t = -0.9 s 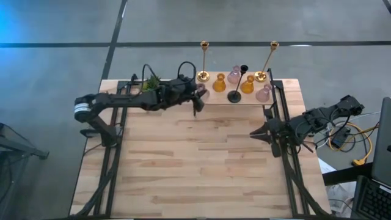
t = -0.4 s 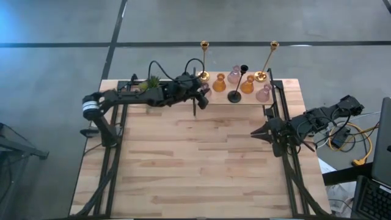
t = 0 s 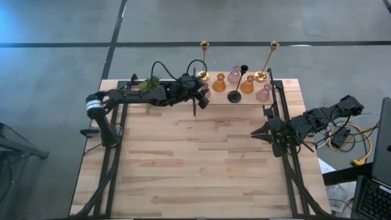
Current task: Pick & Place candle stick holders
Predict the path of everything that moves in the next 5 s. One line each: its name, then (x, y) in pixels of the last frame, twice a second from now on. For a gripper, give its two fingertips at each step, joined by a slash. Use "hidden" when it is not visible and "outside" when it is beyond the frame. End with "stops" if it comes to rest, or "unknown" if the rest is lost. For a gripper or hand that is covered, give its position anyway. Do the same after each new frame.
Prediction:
robot's left gripper: (204, 84)/(207, 88) (204, 85)/(207, 89) (203, 83)/(208, 89) (203, 82)/(209, 90) (204, 75)/(210, 85) (187, 101)/(188, 109) (167, 135)/(167, 136) (163, 140)/(163, 140) (163, 137)/(163, 137) (162, 132)/(162, 132) (162, 132)/(161, 133)
robot's right gripper: (251, 136)/(251, 135) (251, 136)/(251, 135) (251, 136)/(251, 135) (251, 136)/(251, 135) (251, 136)/(251, 135) (256, 134)/(256, 133) (254, 137)/(253, 136) (250, 139)/(249, 138) (256, 134)/(256, 134) (251, 145)/(251, 145) (251, 147)/(251, 147)

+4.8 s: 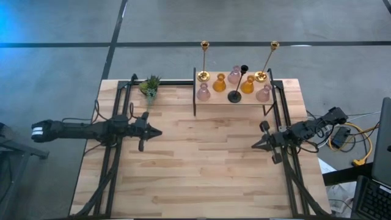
robot's right gripper: (251, 147)/(251, 147) (252, 148)/(252, 148) (248, 131)/(248, 131) stops

